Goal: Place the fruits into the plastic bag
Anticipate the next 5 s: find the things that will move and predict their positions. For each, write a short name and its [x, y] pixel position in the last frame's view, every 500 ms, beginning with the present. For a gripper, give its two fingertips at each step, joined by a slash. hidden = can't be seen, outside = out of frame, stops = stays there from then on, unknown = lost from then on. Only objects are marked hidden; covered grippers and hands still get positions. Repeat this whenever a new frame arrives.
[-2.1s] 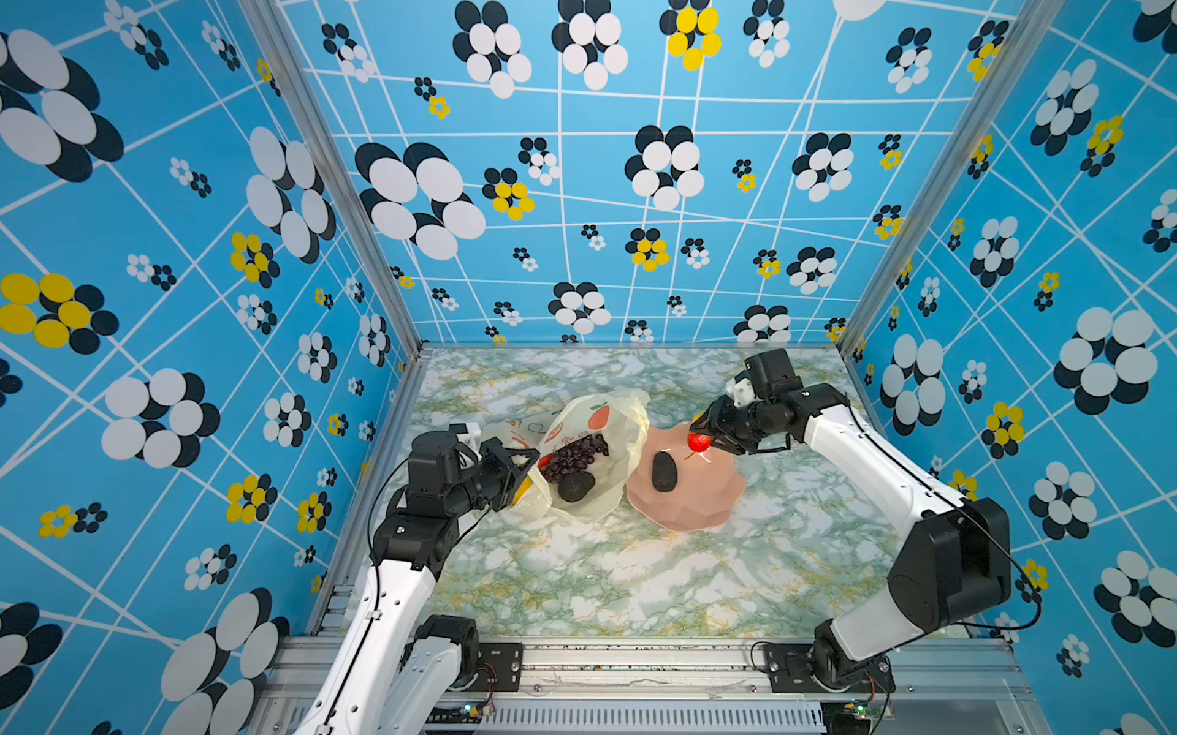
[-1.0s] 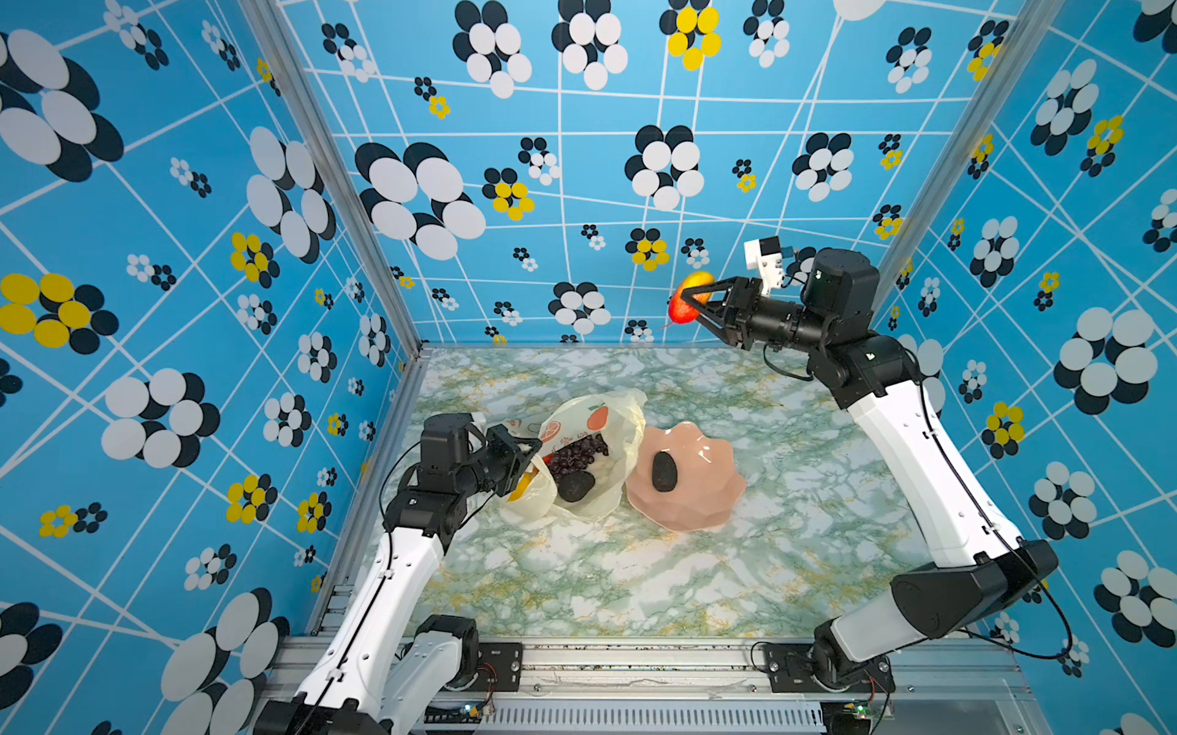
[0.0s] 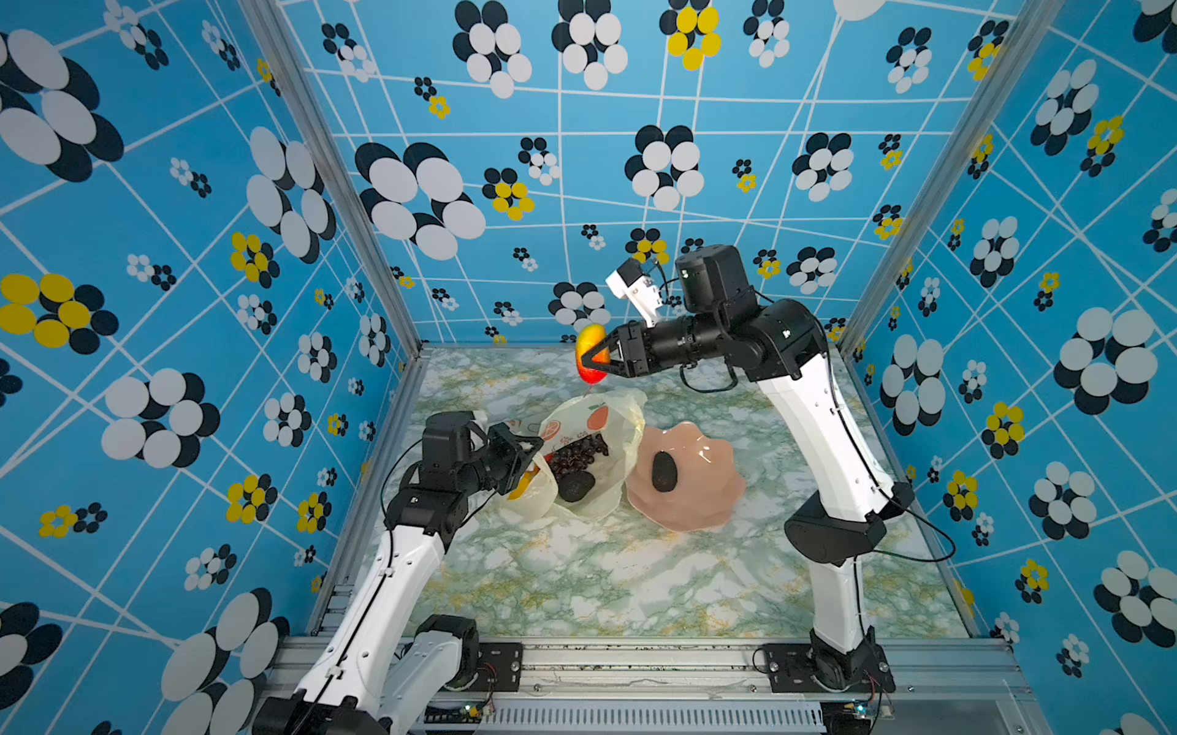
red and yellow mango: [592, 355] [584, 399] [575, 437] [574, 462] [582, 478] [589, 478] [592, 476] [595, 472] stops
right gripper: [587, 353]/[583, 362] [578, 400]/[579, 409] [568, 436]/[574, 447] [565, 460]/[576, 469] [569, 473]/[585, 481] [567, 477]/[584, 488] [565, 478]/[582, 489] [560, 470]/[577, 483] [555, 442]/[570, 456] [527, 393]/[529, 403] [527, 338]/[526, 346]

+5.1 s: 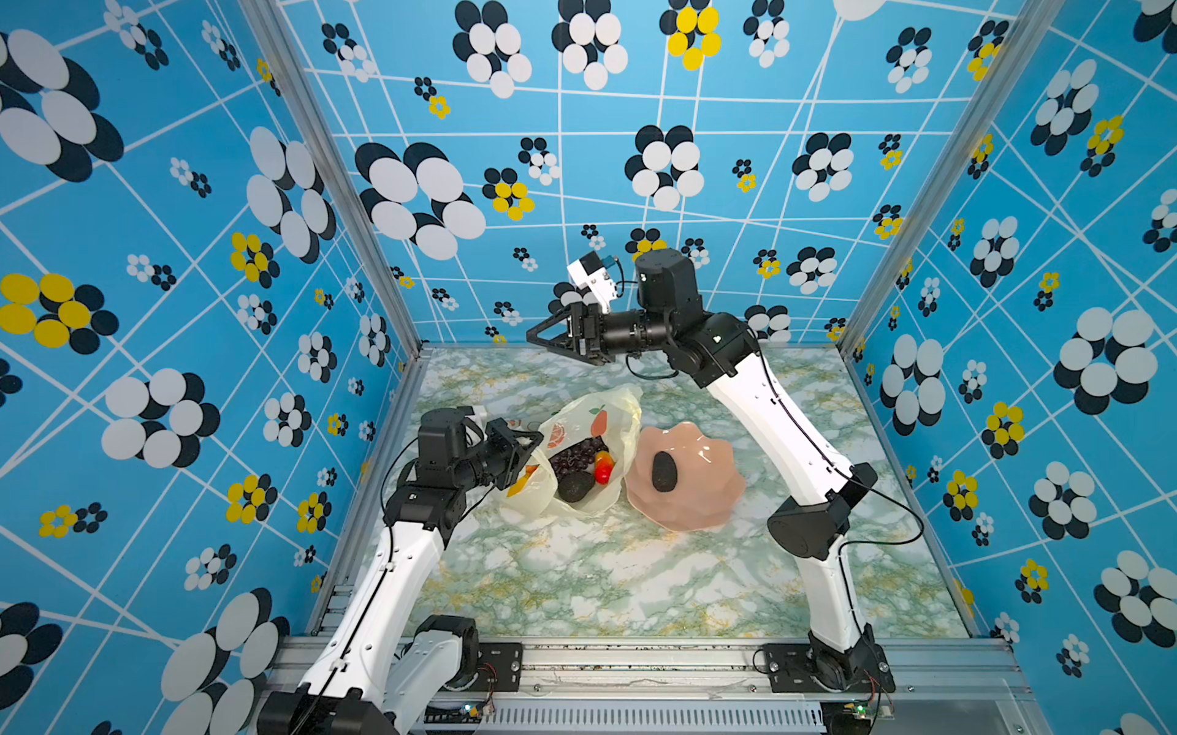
right gripper: [528, 331]/[526, 338] [583, 307]/[581, 312] [650, 315]/[653, 319] [670, 353]/[688, 364] [673, 387]/[709, 398] [669, 403]/[713, 413] [665, 429]/[711, 436] [661, 445]/[706, 451] [659, 452]/[699, 459] [657, 457]/[692, 466] [655, 464]/[685, 473]

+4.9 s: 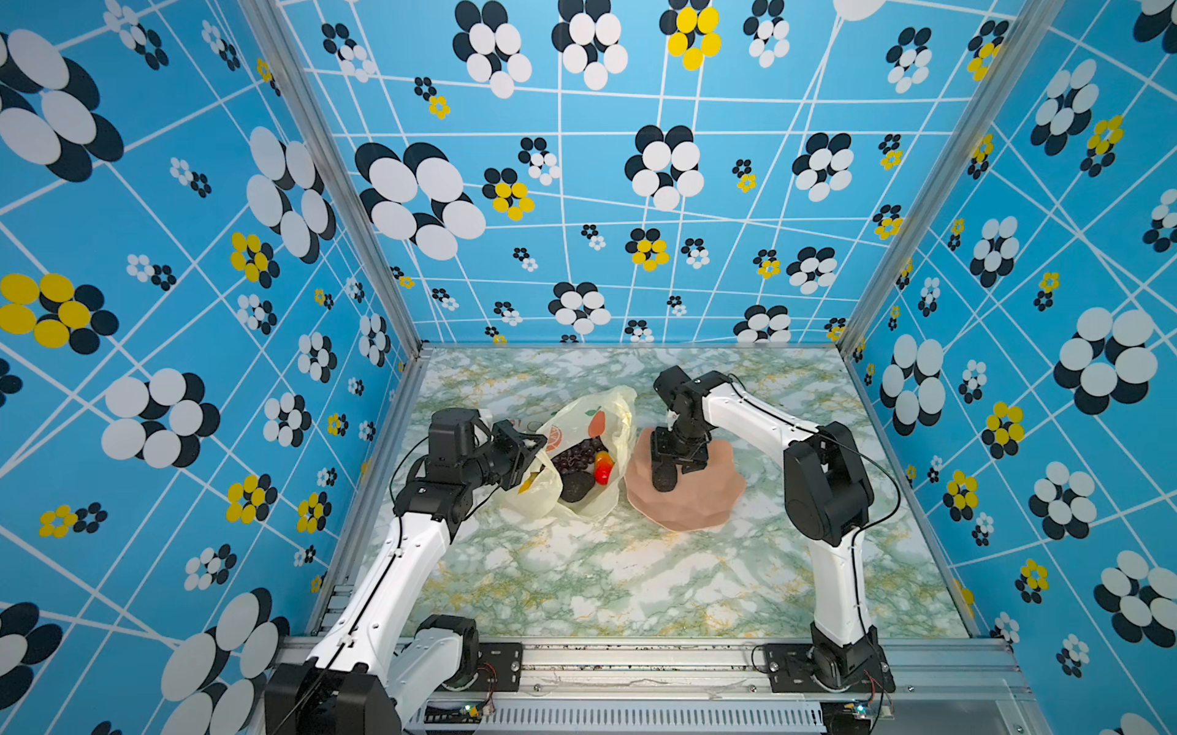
dark avocado: [664, 472] [668, 473] [670, 474] [671, 476] [678, 458] [697, 430] [721, 395] [727, 356] [710, 295] [636, 263] [612, 308]
left gripper: [548, 435]/[546, 441] [546, 438]/[544, 443] [546, 441]/[544, 446] [546, 443]/[544, 448] [544, 443]/[542, 449] [543, 445]/[541, 451] [551, 449]/[549, 454] [571, 455]/[569, 461] [561, 426]/[559, 432] stops
right gripper: [655, 463]/[686, 472] [655, 469]/[682, 476] [657, 472]/[683, 478] [658, 474]/[684, 480] [667, 456]/[691, 462] [685, 429]/[709, 433] [710, 396]/[732, 395] [715, 358]/[740, 353] [694, 299]/[722, 290] [628, 267]/[639, 271] [609, 304]/[611, 315]

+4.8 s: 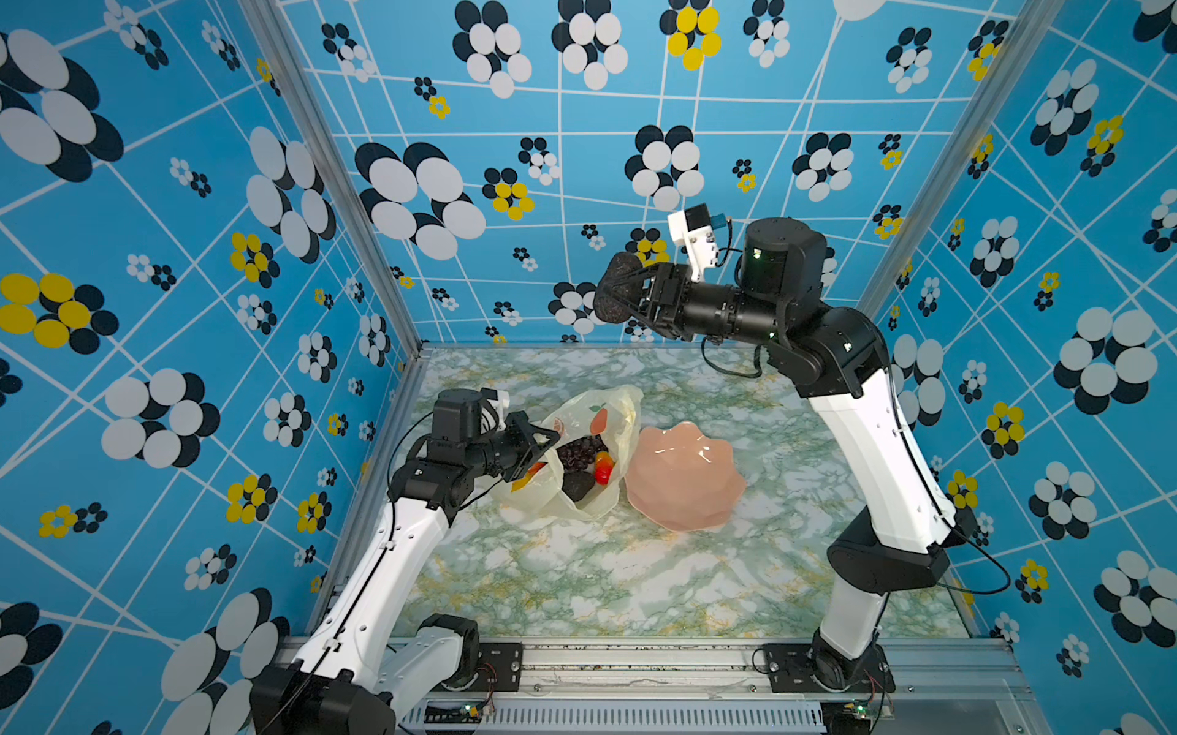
dark avocado: [618, 288] [603, 337] [604, 381] [601, 428] [592, 444] [583, 452] [574, 460] [570, 464] [571, 473] stops
right gripper: [614, 285]/[616, 294] [602, 332]/[602, 346] [600, 374]/[605, 392] [591, 422]/[605, 439] [581, 439]/[599, 453] [571, 447]/[592, 459] [561, 456]/[584, 465] [558, 460]/[583, 468] [557, 464]/[585, 469] [556, 459]/[588, 464] [554, 451]/[590, 458]

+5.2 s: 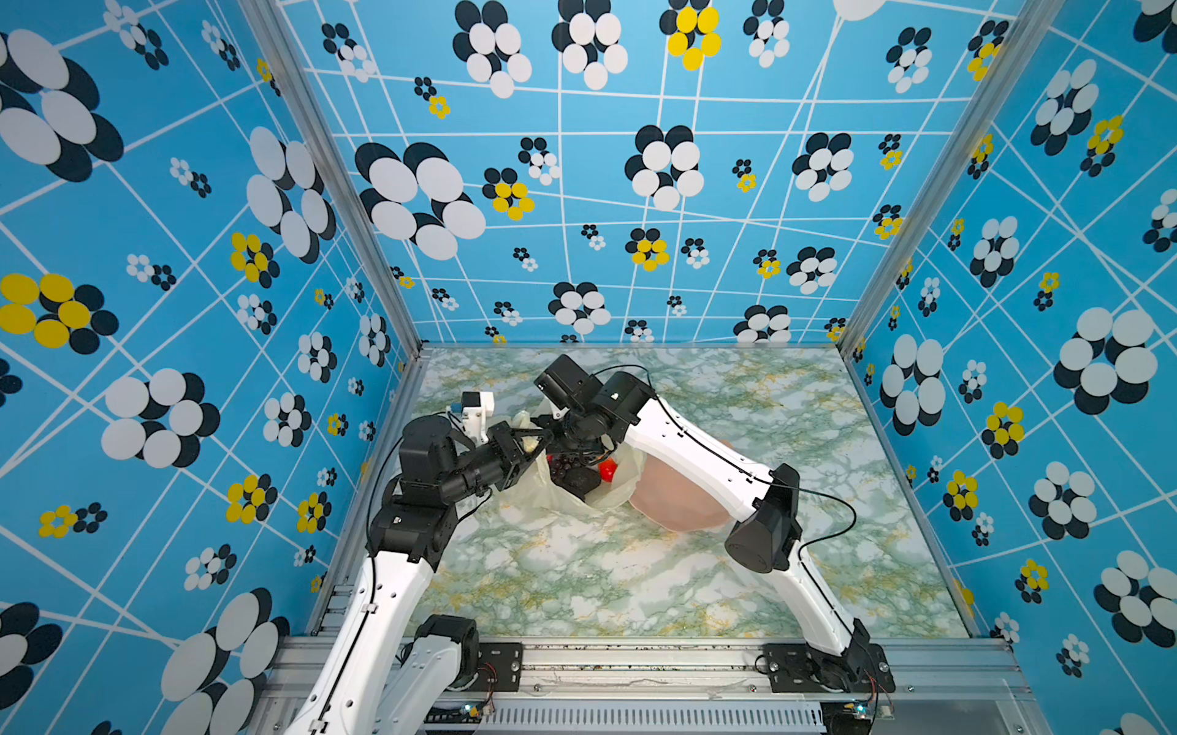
left gripper: [548, 430]/[546, 435] [551, 427]/[549, 433] [549, 441]/[547, 447] [543, 451]/[541, 456] stops
right gripper: [554, 448]/[590, 456] [556, 452]/[594, 460] [560, 443]/[593, 456] [539, 406]/[556, 425] [489, 331]/[513, 366] [550, 245]/[564, 290] [681, 260]/[702, 292] [694, 367]/[719, 393] [663, 392]/[678, 414] [636, 394]/[647, 412] [610, 395]/[620, 410]

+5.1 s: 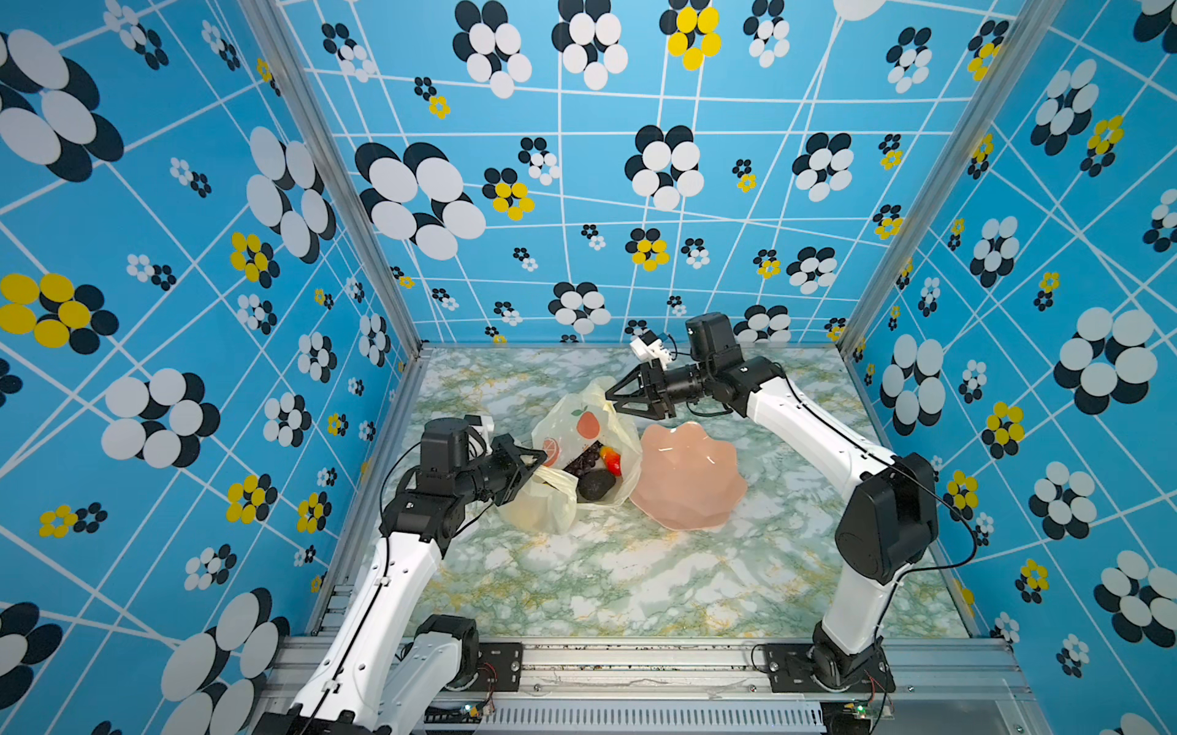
red and yellow mango: [611, 461] [611, 461] [609, 461] [608, 461] [611, 461] [598, 461] [548, 459] hidden hidden hidden hidden
pale yellow plastic bag: [576, 461] [576, 461] [570, 461] [570, 459] [572, 462] [568, 462] [554, 438] [554, 396] [558, 397] [570, 388] [590, 373]
left gripper: [546, 452]/[544, 458] [548, 452]/[546, 458] [548, 452]/[546, 458] [549, 451]/[547, 457] [550, 450]/[548, 456] [547, 445]/[545, 450] [529, 408]/[527, 413] [499, 347]/[497, 354] [511, 337]/[509, 344] [563, 301]/[561, 307] [561, 295]/[560, 300]
right gripper: [605, 395]/[614, 410] [592, 423]/[596, 428] [570, 419]/[574, 424] [569, 402]/[574, 409] [575, 402]/[580, 409] [575, 410]/[578, 415] [570, 340]/[572, 345] [591, 267]/[593, 272] [592, 272]/[594, 277] [620, 290]/[622, 296] [638, 272]/[640, 277]

